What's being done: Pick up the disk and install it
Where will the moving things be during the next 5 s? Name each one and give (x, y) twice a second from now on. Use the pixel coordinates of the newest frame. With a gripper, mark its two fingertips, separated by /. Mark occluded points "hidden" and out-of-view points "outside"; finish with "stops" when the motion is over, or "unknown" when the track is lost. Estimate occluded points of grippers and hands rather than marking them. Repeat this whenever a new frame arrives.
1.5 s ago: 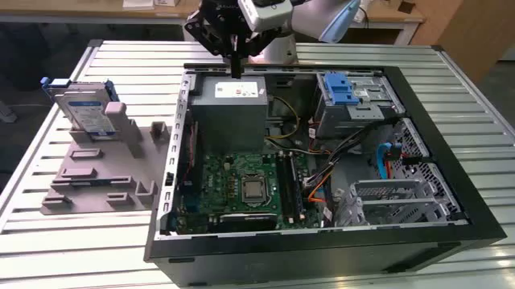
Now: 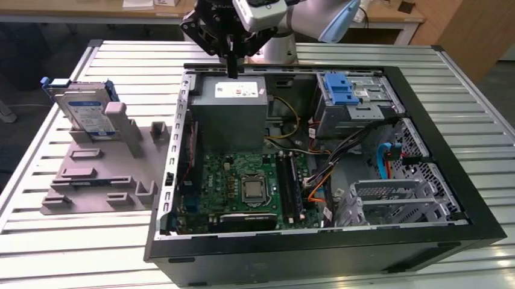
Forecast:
gripper: (235, 74)/(235, 74) (233, 74)/(233, 74) (230, 74)/(230, 74) (227, 74)/(226, 74) (223, 74)/(222, 74) (219, 73)/(219, 73) (219, 73)/(218, 73) (217, 72)/(217, 72) (213, 71)/(213, 71) stops

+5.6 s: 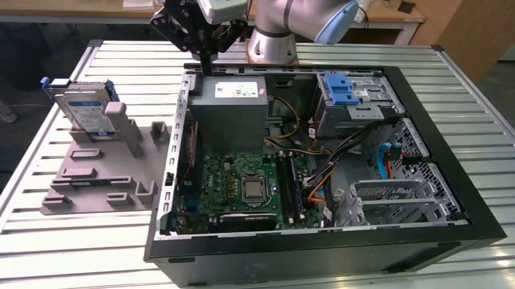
gripper: (211, 71)/(211, 71) (211, 71)/(210, 71) (209, 71)/(209, 71) (207, 71)/(207, 71) (206, 71)/(205, 71) (204, 71)/(203, 71) (202, 71)/(201, 71) (200, 71)/(199, 71) (198, 71)/(197, 71) stops

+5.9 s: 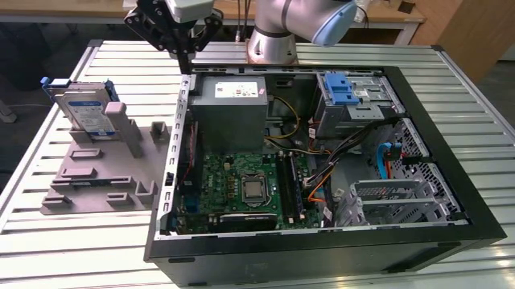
gripper: (190, 70)/(190, 70) (188, 70)/(188, 70) (186, 70)/(186, 70) (184, 70)/(183, 70) (181, 70)/(181, 70) (179, 70)/(179, 70) (176, 70)/(176, 70) (174, 70)/(174, 70) (172, 70)/(171, 70) (169, 70)/(169, 70) (167, 69)/(166, 69)

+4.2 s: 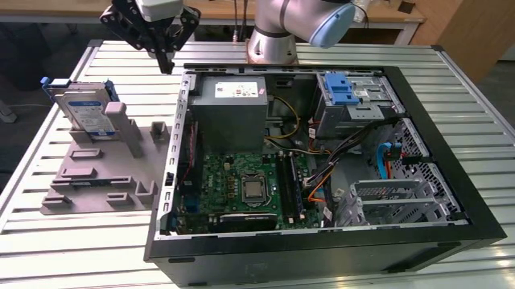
gripper: (171, 70)/(170, 70) (168, 70)/(168, 69) (166, 69)/(165, 69) (163, 69)/(163, 69) (161, 69)/(160, 69) (157, 69)/(157, 69) (153, 68)/(152, 68) (148, 68)/(148, 68) (145, 67)/(145, 67) (142, 66)/(142, 66) (139, 66)/(138, 66)

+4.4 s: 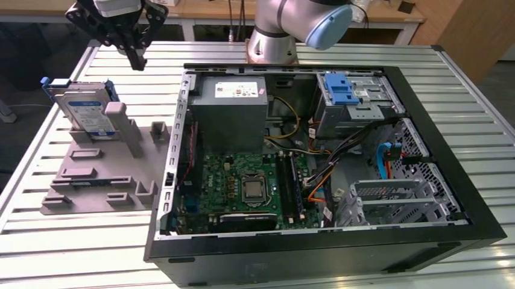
gripper: (143, 66)/(142, 66) (139, 66)/(139, 66) (136, 65)/(136, 65) (132, 61)/(132, 61) (126, 58)/(126, 58) (119, 58)/(119, 58) (112, 58)/(112, 58) (110, 58)/(109, 58) (103, 58)/(103, 58) (95, 58)/(95, 58) (86, 57)/(86, 57)

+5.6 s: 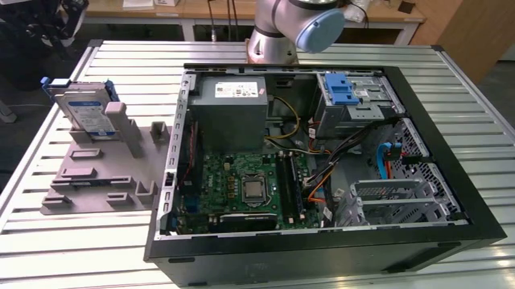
gripper: (73, 57)/(73, 57) (63, 57)/(63, 57) (56, 56)/(56, 56) (50, 56)/(50, 56) stops

